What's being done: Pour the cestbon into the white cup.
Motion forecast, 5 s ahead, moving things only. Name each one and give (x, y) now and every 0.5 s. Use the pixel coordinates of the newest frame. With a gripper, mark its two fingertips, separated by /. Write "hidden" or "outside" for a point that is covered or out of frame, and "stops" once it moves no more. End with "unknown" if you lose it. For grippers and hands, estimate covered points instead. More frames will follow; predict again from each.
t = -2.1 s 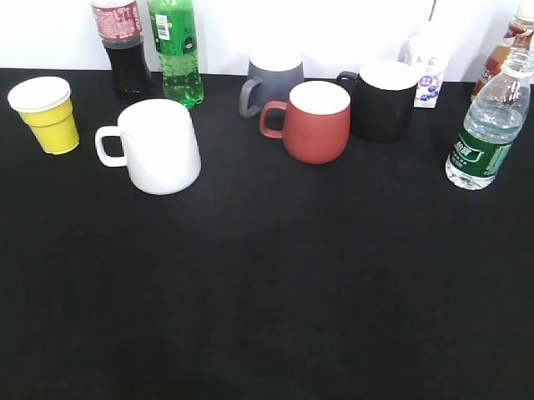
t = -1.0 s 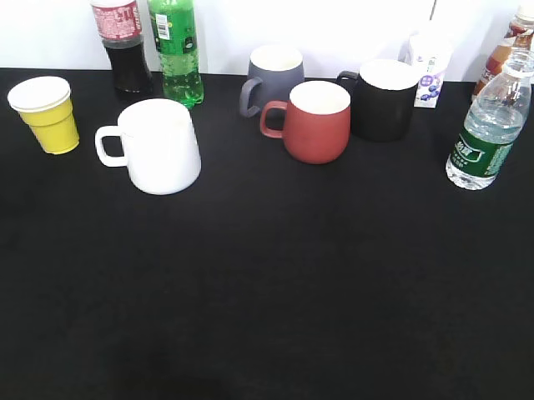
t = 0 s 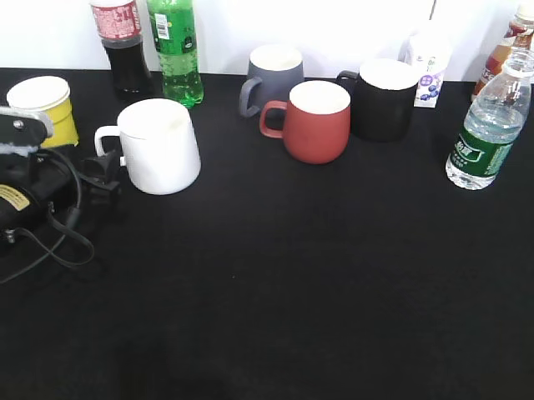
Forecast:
white mug: (155, 147) (157, 142) (171, 131) (208, 119) (208, 120) (208, 121) (208, 122) (222, 144) (280, 169) (351, 175) (355, 171)
clear water bottle with green label: (490, 124) (490, 124) (490, 124) (490, 124) (490, 124) (491, 122) (492, 121) (488, 99) (469, 64) (450, 35) (455, 30)
robot's left gripper: (72, 155)/(110, 159) (89, 132)/(123, 136) (125, 82)/(131, 84) (176, 82)/(181, 84) (175, 83)/(180, 85) (175, 83)/(180, 84) (175, 83)/(180, 85) (177, 83)/(181, 85) (246, 129)/(250, 132) (323, 116)/(327, 119) (325, 111)/(329, 114)
robot's right gripper: outside outside outside outside outside (501, 151)/outside (458, 159)/(506, 160) (453, 127)/(486, 126) (436, 69)/(471, 41) (403, 55)/outside (413, 31)/outside

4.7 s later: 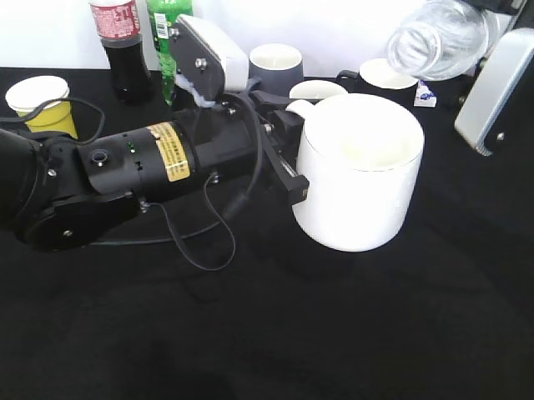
white mug: (355, 170) (355, 171) (355, 173) (355, 177) (355, 179) (353, 174) (213, 102) (177, 97) (190, 122) (194, 128) (194, 128)
clear water bottle with green label: (452, 35) (456, 27) (456, 24) (461, 21) (466, 16) (476, 9) (478, 49) (478, 63) (479, 63) (479, 78) (478, 98)
robot's left gripper: (324, 111)/(329, 115) (325, 111)/(329, 115) (326, 112)/(330, 116) (326, 115)/(330, 118) (326, 116)/(330, 119) (324, 115)/(329, 119) (197, 43)/(202, 45) (100, 81)/(105, 82) (158, 106)/(162, 107) (146, 116)/(164, 120) (89, 99)/(113, 107)
robot's right gripper: (404, 49)/outside (417, 26)/outside (422, 20)/outside (427, 12)/outside (433, 5)/outside (426, 3)/outside (430, 61)/(468, 47) (435, 69)/(473, 56) (435, 69)/(473, 56) (435, 69)/(473, 56) (449, 100)/(487, 97)

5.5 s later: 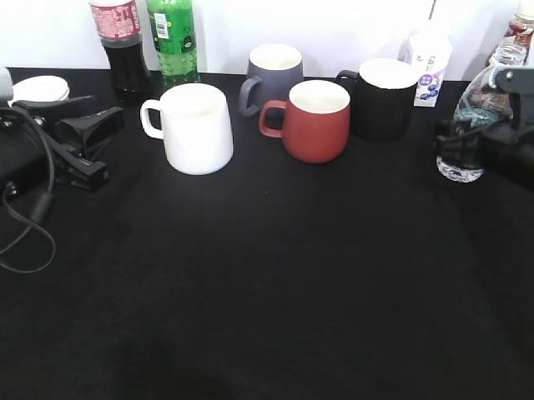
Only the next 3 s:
robot's left gripper: (91, 108)/(114, 116) (64, 158)/(88, 162) outside outside stops
robot's right gripper: (444, 131)/(488, 131) (466, 199)/(515, 203) outside outside stops

